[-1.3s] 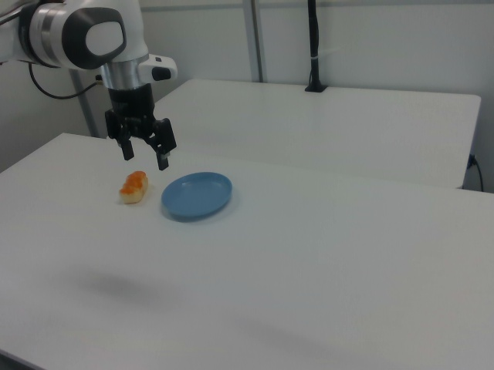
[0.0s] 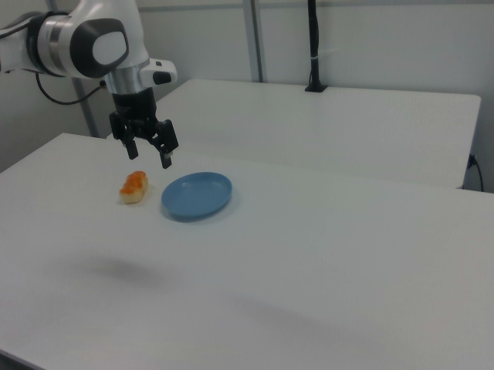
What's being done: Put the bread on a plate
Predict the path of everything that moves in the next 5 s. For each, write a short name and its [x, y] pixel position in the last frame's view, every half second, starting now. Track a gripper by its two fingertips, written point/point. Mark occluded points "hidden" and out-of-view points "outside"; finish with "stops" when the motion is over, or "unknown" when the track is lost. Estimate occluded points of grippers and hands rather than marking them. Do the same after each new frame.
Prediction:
orange-topped bread roll: [134, 187] [134, 187] [134, 187] [134, 187] [135, 186] [135, 184] [146, 184] [174, 184] [198, 185] [198, 188] [198, 191]
gripper: [168, 167]/[137, 159] [174, 164]/[145, 156] [161, 155]/[135, 148] [146, 177]/[120, 173] [145, 187]/[120, 184] [145, 189]/[123, 187] [144, 174]/[135, 173] [203, 177]/[192, 176] [207, 187]/[194, 184] [210, 184]/[186, 178] [205, 170]/[180, 163]

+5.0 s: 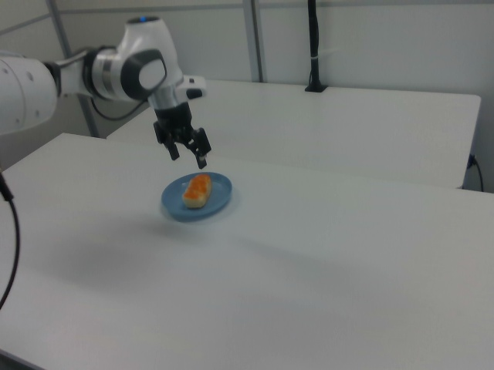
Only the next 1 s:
gripper: [204, 168]/[179, 161] [187, 150]/[158, 140] [189, 151]/[156, 144]

